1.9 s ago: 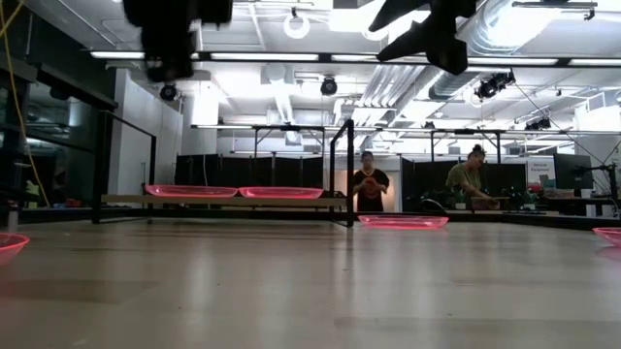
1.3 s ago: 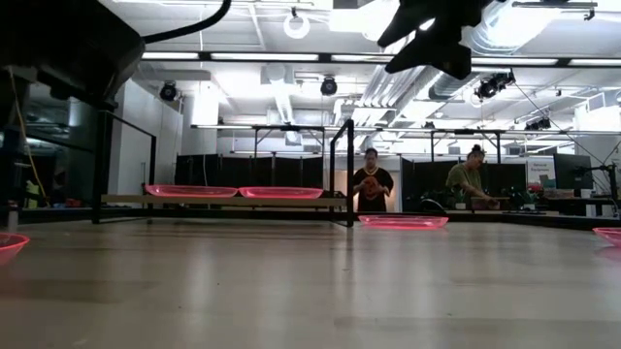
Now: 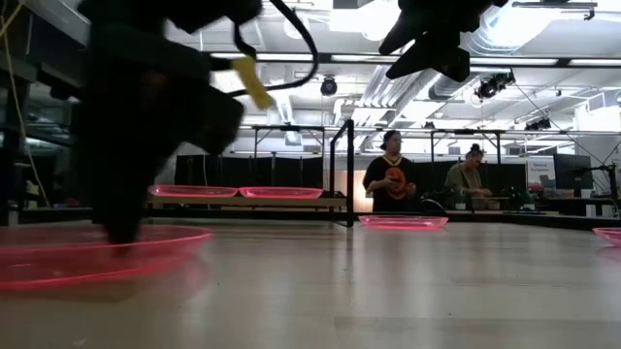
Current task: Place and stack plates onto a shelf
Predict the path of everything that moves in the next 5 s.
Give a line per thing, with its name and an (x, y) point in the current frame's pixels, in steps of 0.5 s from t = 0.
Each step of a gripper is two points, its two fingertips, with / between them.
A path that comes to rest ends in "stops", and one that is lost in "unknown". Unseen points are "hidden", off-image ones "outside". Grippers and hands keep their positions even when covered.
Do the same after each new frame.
pink plastic plate: (78, 255) (129, 248) (180, 240) (180, 240) (180, 240) (191, 243) (205, 246) (206, 246) (209, 243) (241, 154) (246, 90)
robot's left gripper: (123, 232)/(123, 232) (227, 179)/(227, 179) (167, 102)/(167, 102) (128, 151)/(129, 148) (132, 208)/(145, 194) (145, 219)/(161, 199) (145, 211)/(162, 185) (169, 227)/(187, 205) (178, 225)/(179, 224) (213, 131)/(213, 131) (213, 67)/(213, 67)
robot's right gripper: (383, 57)/(390, 76) (379, 56)/(387, 75) (370, 51)/(379, 70) (365, 50)/(376, 68) (364, 51)/(375, 69) (363, 51)/(374, 68) (363, 51)/(374, 68) (363, 51)/(374, 69) (363, 51)/(374, 69) (363, 50)/(374, 68) (373, 21)/(381, 40)

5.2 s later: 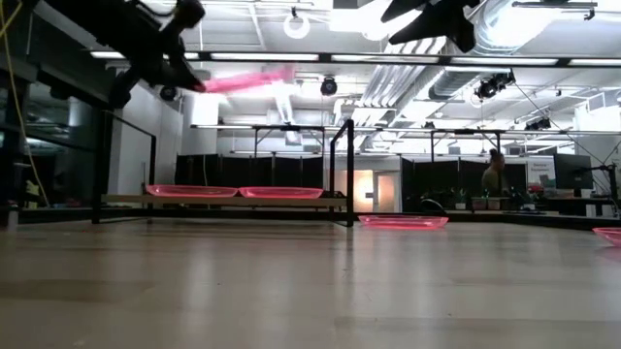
pink plastic plate: (243, 80) (214, 140) (199, 165) (190, 180) (191, 189) stops
robot's left gripper: (203, 75)/(203, 75) (168, 126)/(168, 126) (147, 144)/(147, 144) (144, 149)/(148, 148) (148, 132)/(165, 123) outside outside outside outside stops
robot's right gripper: (382, 25)/(390, 42) (388, 39)/(396, 54) (389, 40)/(398, 56) (387, 36)/(396, 53) (382, 28)/(390, 46) outside/(373, 14) (444, 131)/(461, 137) (450, 197)/(466, 205) (429, 219)/(443, 228) (423, 227)/(424, 227) (460, 181)/(460, 181)

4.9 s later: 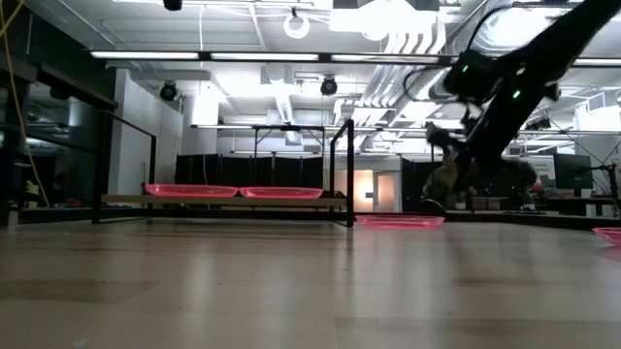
pink plastic plate: (400, 222) (400, 222) (400, 222) (398, 222) (430, 209) (403, 181) (338, 144) (286, 128) (270, 140) (277, 142) (283, 145)
robot's right gripper: (450, 194)/(450, 194) (466, 171)/(466, 171) (440, 210)/(457, 224) (431, 228)/(443, 235) (468, 208)/(468, 208) (479, 160)/(479, 160) (462, 154)/(462, 154) (326, 116)/(326, 116) (322, 131)/(322, 131) (329, 132)/(329, 132) (333, 131)/(333, 131)

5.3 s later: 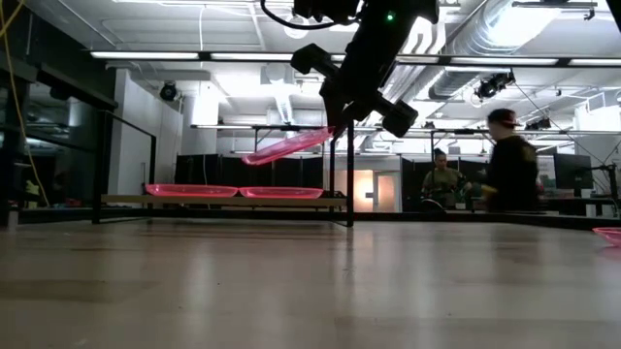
pink plastic plate: (191, 189) (191, 189) (191, 189) (187, 189) (178, 189) stops
pink plastic plate: (287, 146) (292, 165) (290, 180) (276, 187) (266, 191) stops
pink plastic plate: (612, 236) (612, 236) (612, 236) (612, 236) (612, 236) (612, 236) (606, 237) (596, 240) (586, 243) (367, 237) (367, 237)
pink plastic plate: (191, 191) (191, 191) (191, 191) (187, 191) (178, 191) stops
pink plastic plate: (281, 193) (281, 193) (281, 193) (276, 193) (266, 193) stops
black-framed wooden shelf: (224, 192) (224, 192) (224, 192) (219, 192) (208, 192) stops
robot's left gripper: outside outside outside outside outside outside outside outside outside (220, 105)/(218, 83) (258, 164)/(268, 146)
robot's right gripper: (333, 132)/(333, 132) (331, 139)/(331, 139) (323, 178)/(323, 178) (316, 178)/(319, 182) (300, 171)/(314, 186) (307, 146)/(331, 157) outside outside outside (341, 204)/(341, 204) (510, 145)/(513, 147)

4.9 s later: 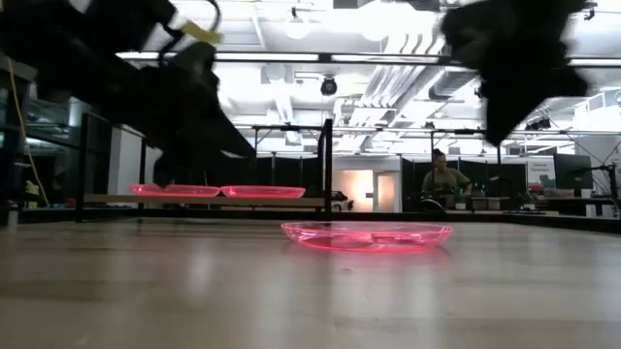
pink plastic plate: (367, 237) (367, 237) (367, 237) (371, 232) (330, 193) (208, 114) (194, 156) (179, 168) (177, 177) (175, 187) (175, 187)
robot's left gripper: (244, 154)/(252, 135) (294, 205)/(312, 192) (293, 221)/(313, 206) (300, 223)/(318, 209) (288, 137)/(288, 137) (162, 116)/(162, 116) (149, 144)/(149, 144) (132, 153)/(132, 153) (129, 156)/(130, 156) (126, 148)/(140, 142) (205, 72)/(212, 55)
robot's right gripper: (482, 150)/(483, 150) (528, 149)/(538, 157) (527, 150)/(537, 158) (524, 150)/(534, 158) (515, 147)/(525, 154) (509, 146)/(518, 153) (503, 144)/(512, 152) (502, 144)/(512, 151) (499, 142)/(509, 150) (495, 140)/(505, 148) (472, 111)/(480, 121)

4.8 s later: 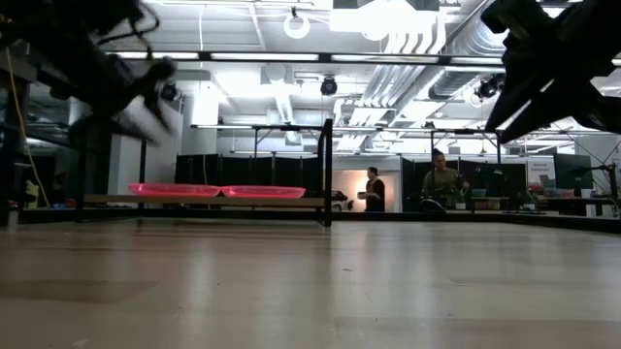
robot's left gripper: (151, 136)/(165, 127) outside outside outside outside (148, 32)/(148, 32) (160, 55)/(160, 55) stops
robot's right gripper: (490, 135)/(499, 143) (420, 19)/(422, 34) outside outside outside outside outside (472, 12)/(472, 12) (469, 34)/(469, 34) (468, 72)/(468, 72) (469, 109)/(469, 109)

